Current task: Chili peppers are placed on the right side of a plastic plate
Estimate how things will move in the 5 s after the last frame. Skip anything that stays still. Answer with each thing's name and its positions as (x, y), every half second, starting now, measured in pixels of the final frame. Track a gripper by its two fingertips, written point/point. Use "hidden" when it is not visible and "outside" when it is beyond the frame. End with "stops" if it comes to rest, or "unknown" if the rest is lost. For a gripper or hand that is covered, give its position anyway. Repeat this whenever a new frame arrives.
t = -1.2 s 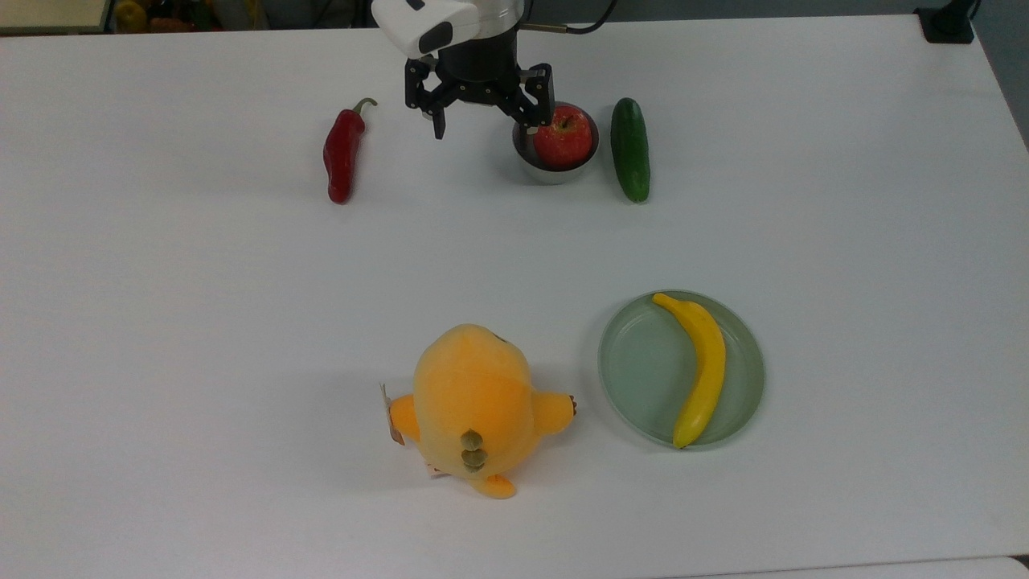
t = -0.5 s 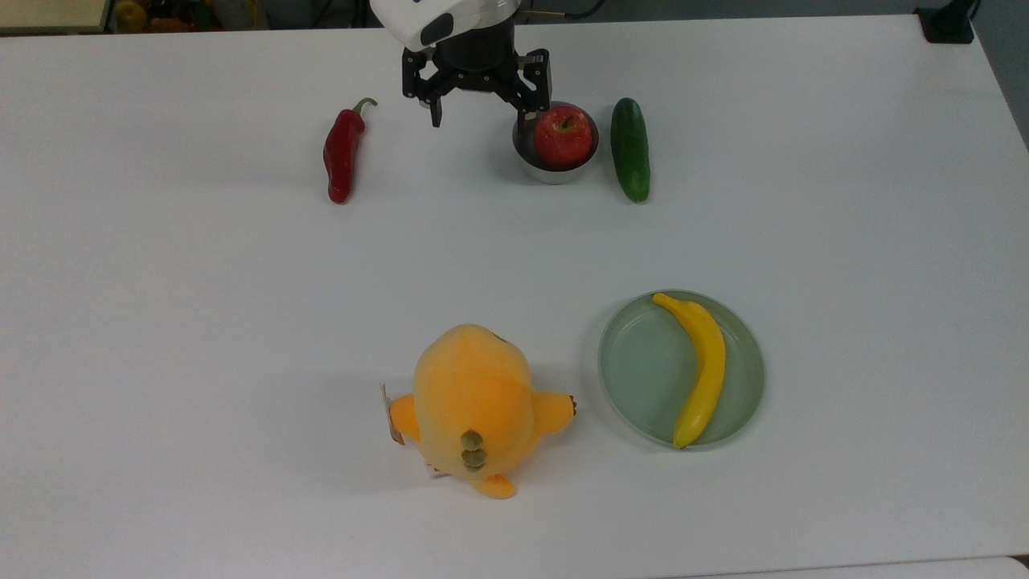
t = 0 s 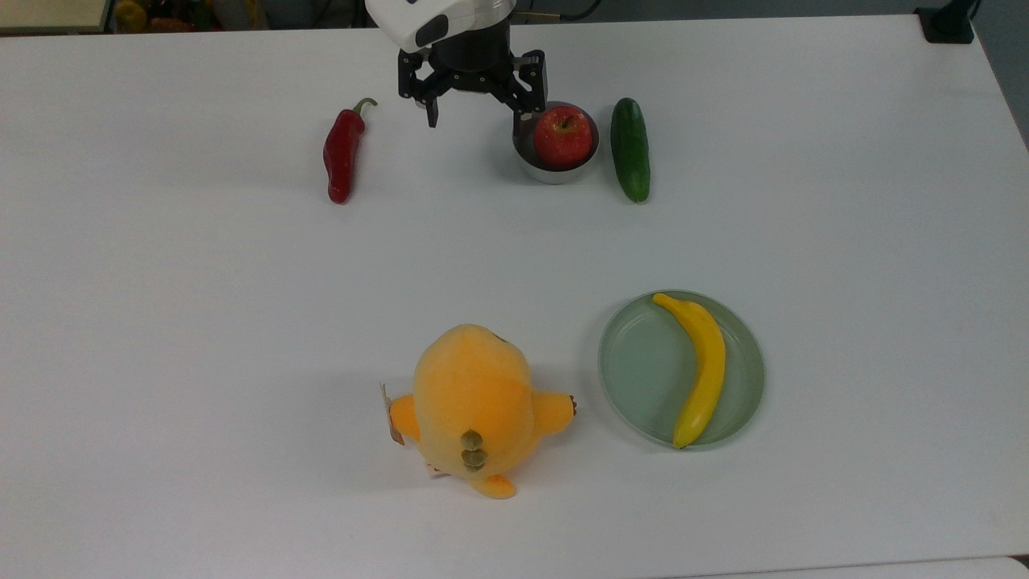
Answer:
red chili pepper: (342, 151) (342, 151) (342, 151) (342, 151) (342, 151) (342, 152) (342, 160) (395, 183) (470, 220) (522, 256) (554, 272)
gripper: (437, 122)/(514, 131) (411, 103)/(485, 115) (316, 82)/(385, 98) (302, 130)/(367, 146) (308, 135)/(370, 150) (326, 141)/(368, 151) (333, 152)/(359, 158) (383, 177)/(412, 180) (463, 214)/(493, 218) (518, 261)/(548, 264) (538, 275)/(569, 278)

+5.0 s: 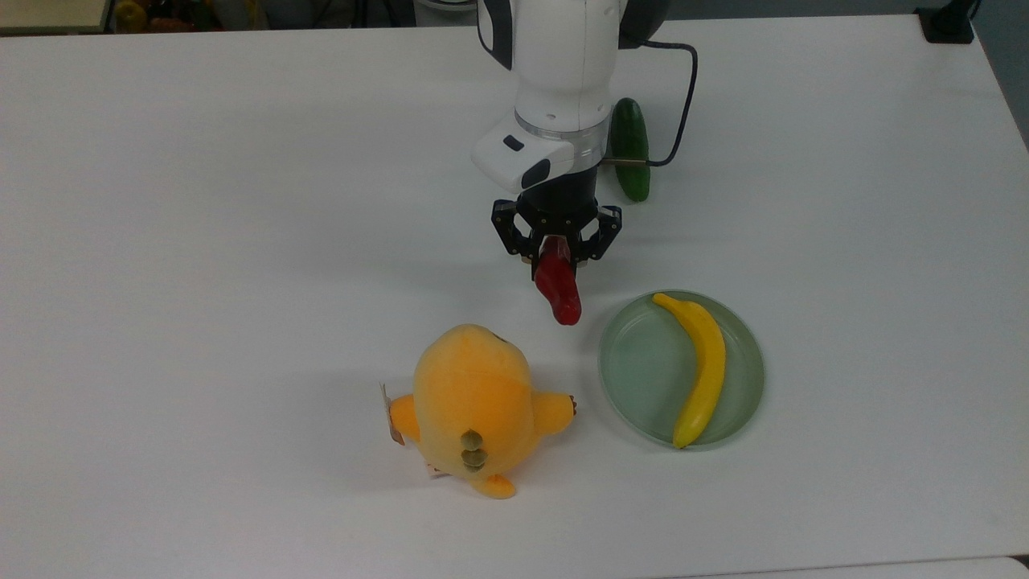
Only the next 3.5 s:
red chili pepper: (556, 273) (561, 309) (564, 337) (567, 362) stops
gripper: (538, 277)/(570, 279) (543, 309)/(575, 311) (548, 331)/(579, 333) (528, 325)/(602, 330) (518, 293)/(596, 299) (464, 145)/(545, 158) (388, 91)/(469, 102) (396, 101)/(476, 110)

